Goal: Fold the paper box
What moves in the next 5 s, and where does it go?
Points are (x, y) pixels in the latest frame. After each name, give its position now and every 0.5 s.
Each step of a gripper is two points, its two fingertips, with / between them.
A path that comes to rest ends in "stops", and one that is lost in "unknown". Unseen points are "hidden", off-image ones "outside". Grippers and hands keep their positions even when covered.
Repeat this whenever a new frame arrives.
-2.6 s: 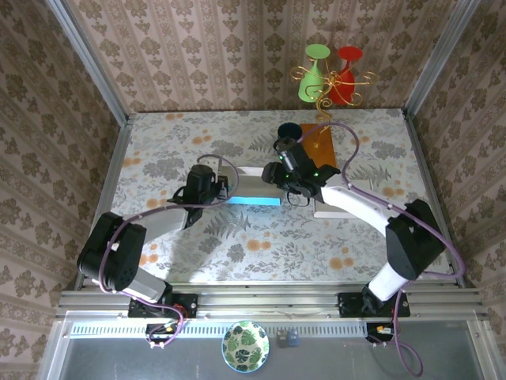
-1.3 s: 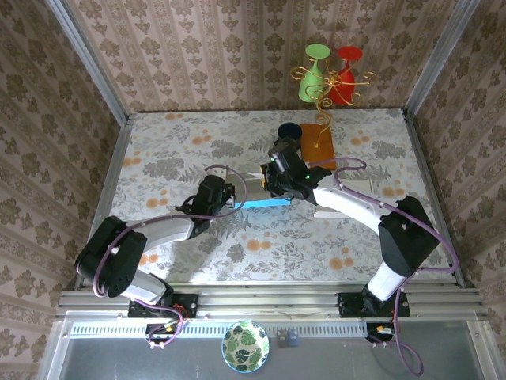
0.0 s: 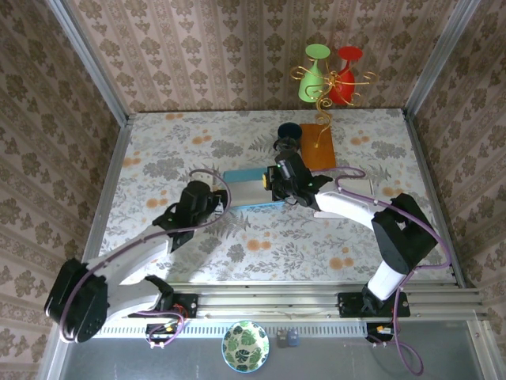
blue paper box: (253, 188) (254, 189) (255, 190) (256, 193) (256, 195) (256, 197) (256, 198) (257, 199) (262, 208) (265, 215) (266, 215)
robot's left gripper: (214, 190)/(226, 191) (201, 184)/(210, 178) (217, 194)/(226, 188) (226, 197)/(233, 193) (228, 200)/(233, 198) (227, 200)/(231, 199) (227, 201)/(231, 199) (227, 200)/(231, 199) (231, 209)/(235, 208) (234, 215)/(238, 214) (238, 216)/(239, 216)
robot's right gripper: (265, 179)/(265, 179) (266, 189)/(266, 190) (268, 197)/(268, 198) (269, 200)/(269, 201) (272, 204)/(274, 212) (294, 176)/(305, 183) (283, 191)/(296, 196) (281, 197)/(287, 199) (284, 212)/(289, 213) (291, 217)/(293, 218) (289, 212)/(301, 215)

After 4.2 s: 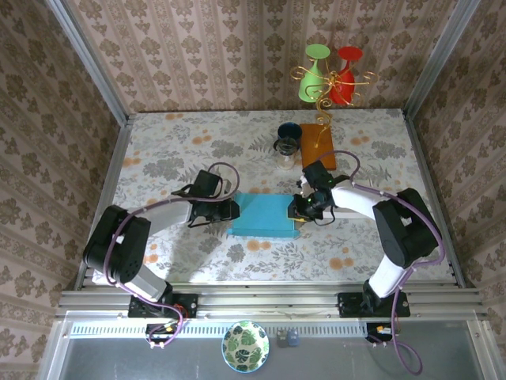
blue paper box: (265, 215) (265, 215) (267, 216) (268, 213) (268, 209) (269, 204) (269, 208) (272, 216) (278, 217) stops
robot's left gripper: (234, 215)/(239, 214) (235, 215)/(237, 215) (238, 216)/(239, 216) (235, 216)/(236, 216) (231, 214)/(235, 213) (243, 202)/(252, 214) (239, 205)/(248, 226) (243, 211)/(249, 228) (250, 213)/(254, 224) stops
robot's right gripper: (289, 217)/(293, 218) (291, 217)/(293, 217) (289, 212)/(303, 215) (282, 211)/(295, 216) (274, 201)/(281, 207) (282, 190)/(287, 197) (285, 197)/(288, 206) (286, 211)/(289, 220) (293, 210)/(297, 226) (298, 195)/(302, 214) (316, 185)/(320, 206)

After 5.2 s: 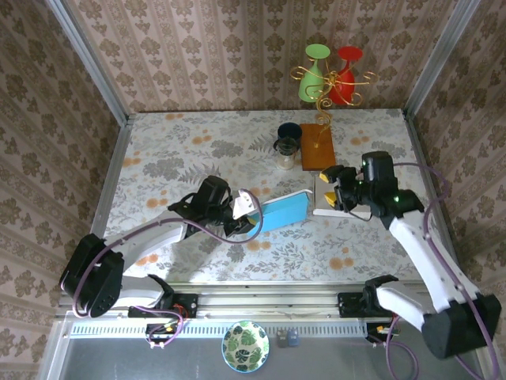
blue paper box: (277, 213) (272, 215) (270, 217) stops
robot's left gripper: (252, 215)/(255, 223) (248, 217)/(251, 225) (248, 216)/(252, 227) (249, 218)/(251, 225) (247, 221)/(249, 228) stops
robot's right gripper: (321, 177)/(326, 194) (290, 200)/(297, 212) (286, 203)/(289, 210) (287, 202)/(293, 210) (306, 181)/(316, 183) (299, 201)/(309, 198) (296, 201)/(302, 198) (298, 198)/(302, 196) (298, 198)/(299, 198) stops

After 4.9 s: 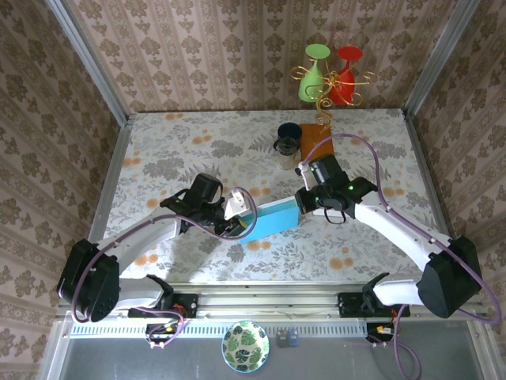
robot's left gripper: (244, 220)/(246, 227) (242, 211)/(247, 223) (233, 201)/(244, 215) (225, 192)/(233, 197) (225, 207)/(233, 212) (225, 205)/(232, 210) (229, 208)/(232, 210) (232, 208)/(232, 208) stops

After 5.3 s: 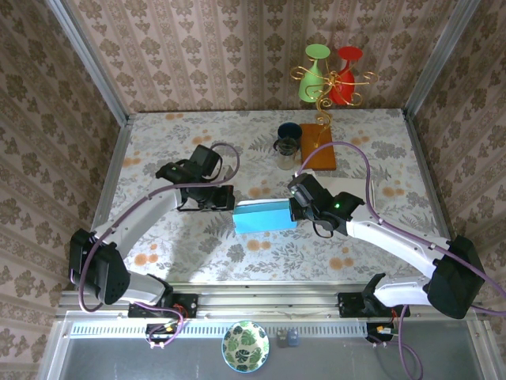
robot's left gripper: (233, 207)/(233, 207) (233, 207)/(233, 207) (233, 212)/(233, 212) (233, 213)/(233, 213) (233, 213)/(233, 213) (233, 213)/(233, 214) (233, 214)/(233, 214) (224, 217)/(234, 219) (224, 211)/(235, 211) (221, 220)/(231, 213) (227, 219)/(234, 213)
robot's right gripper: (298, 202)/(299, 202) (298, 202)/(299, 202) (298, 202)/(299, 202) (297, 205)/(301, 204) (306, 194)/(316, 210) (299, 194)/(302, 213) (296, 198)/(297, 209) stops

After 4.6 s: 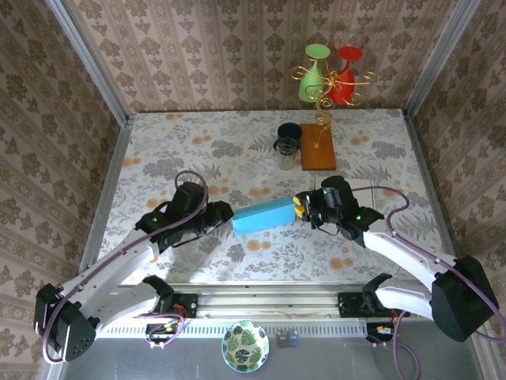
robot's left gripper: (222, 219)/(231, 213) (227, 220)/(234, 214) (229, 220)/(235, 216) (232, 217)/(234, 215) (234, 216)/(235, 215) (233, 242)/(238, 242) (220, 207)/(239, 202) (167, 180)/(196, 176) (154, 195)/(182, 195) (153, 187)/(180, 186) (149, 182)/(176, 180)
robot's right gripper: (295, 200)/(296, 207) (295, 200)/(296, 207) (295, 202)/(296, 208) (295, 204)/(296, 209) (296, 207)/(299, 214) (301, 237)/(306, 245) (323, 203)/(343, 220) (362, 197)/(393, 207) (355, 194)/(384, 198) (347, 179)/(374, 183) (342, 172)/(370, 175)

